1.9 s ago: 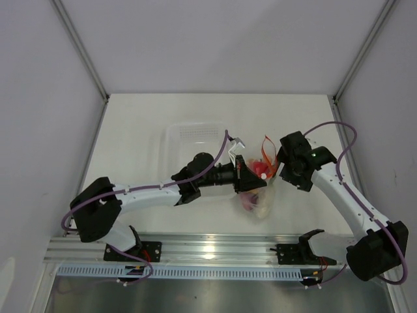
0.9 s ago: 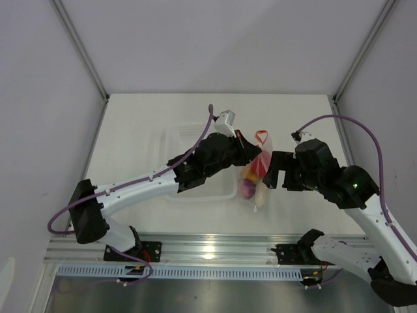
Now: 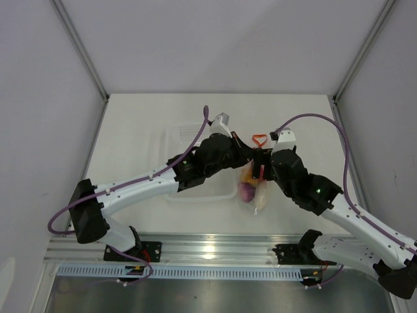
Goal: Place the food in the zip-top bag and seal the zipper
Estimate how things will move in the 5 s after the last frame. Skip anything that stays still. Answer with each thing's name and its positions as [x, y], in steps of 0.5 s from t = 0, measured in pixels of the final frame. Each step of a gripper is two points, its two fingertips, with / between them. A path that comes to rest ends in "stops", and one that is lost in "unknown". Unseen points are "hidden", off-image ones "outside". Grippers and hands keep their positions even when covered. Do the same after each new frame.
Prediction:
clear zip-top bag of food with orange zipper: [254, 175] [254, 176] [254, 175] [263, 176] [264, 182] [265, 186] [266, 188] [266, 189] stops
robot's left gripper: [257, 153]/[257, 153] [256, 153]/[256, 153] [253, 157]/[261, 153] [228, 146]/[245, 152] [245, 147]/[250, 171] [262, 141]/[259, 166] [261, 164]/[259, 170] [256, 172]/[256, 172] [256, 172]/[256, 172] [257, 161]/[253, 171] [260, 158]/[257, 167]
robot's right gripper: [252, 162]/[273, 160] [252, 160]/[265, 159] [258, 160]/[258, 160] [270, 160]/[270, 160] [263, 172]/[263, 172] [261, 173]/[261, 173] [262, 173]/[262, 173] [260, 170]/[264, 166] [260, 169]/[260, 169] stops

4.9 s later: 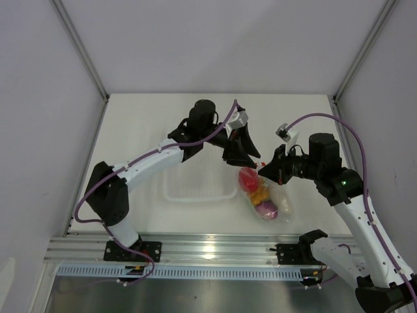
clear zip-top bag of food with orange zipper: [265, 191] [264, 192] [267, 191] [269, 190] [279, 192] [287, 192] [280, 189] [271, 187] [275, 179] [278, 172] [293, 167]
robot's left gripper: [260, 157]/[257, 166] [261, 159]/[259, 166] [261, 164]/[261, 164] [261, 163]/[261, 163] [255, 163]/[255, 163] [250, 163]/[250, 163] [242, 162]/[242, 162] [238, 163]/[238, 163] [263, 147]/[263, 147] [262, 139]/[271, 148] [225, 117]/[239, 135]
robot's right gripper: [259, 172]/[259, 172] [257, 171]/[257, 171] [260, 169]/[260, 169] [267, 166]/[267, 166] [279, 163]/[279, 163] [293, 161]/[293, 161] [302, 161]/[302, 161] [309, 158]/[309, 158] [272, 171]/[272, 171] [267, 180]/[267, 180] [285, 174]/[287, 176]

